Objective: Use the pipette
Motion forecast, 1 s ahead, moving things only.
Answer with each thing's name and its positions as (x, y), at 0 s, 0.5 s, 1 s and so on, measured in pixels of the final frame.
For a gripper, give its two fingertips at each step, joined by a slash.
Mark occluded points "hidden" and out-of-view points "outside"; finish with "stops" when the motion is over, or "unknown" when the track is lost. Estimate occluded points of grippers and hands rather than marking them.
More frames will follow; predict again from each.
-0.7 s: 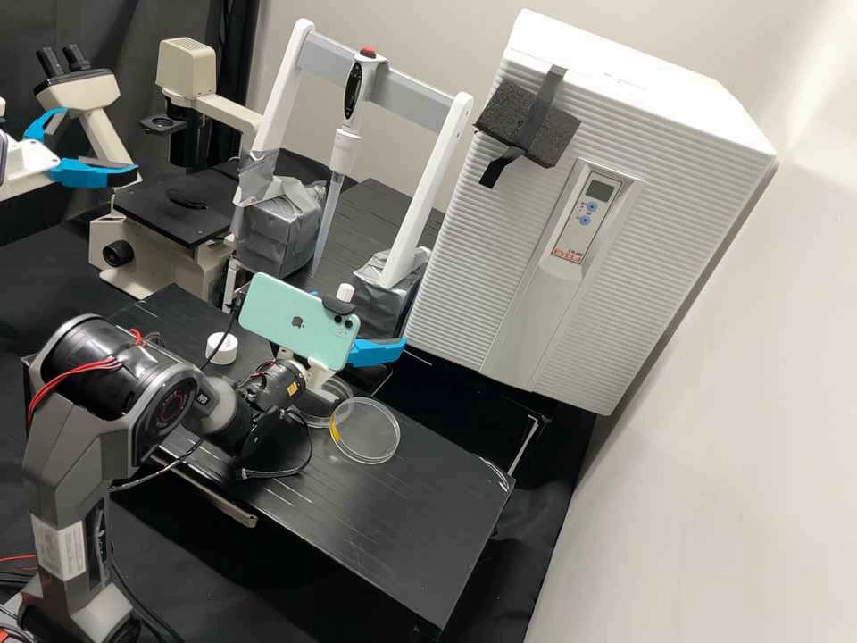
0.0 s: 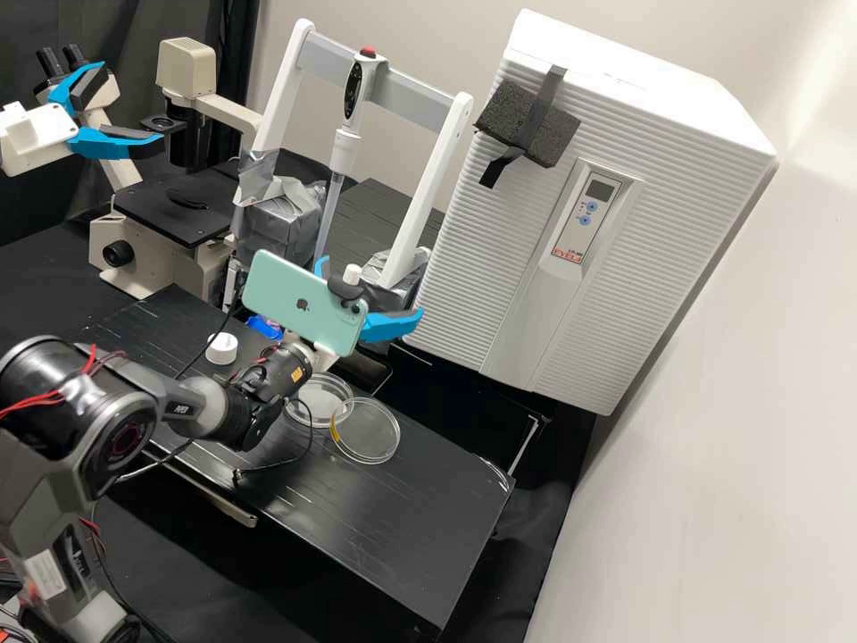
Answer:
robot's right gripper: (415, 317)/(333, 268) (428, 213)/(334, 163) (390, 141)/(287, 104)

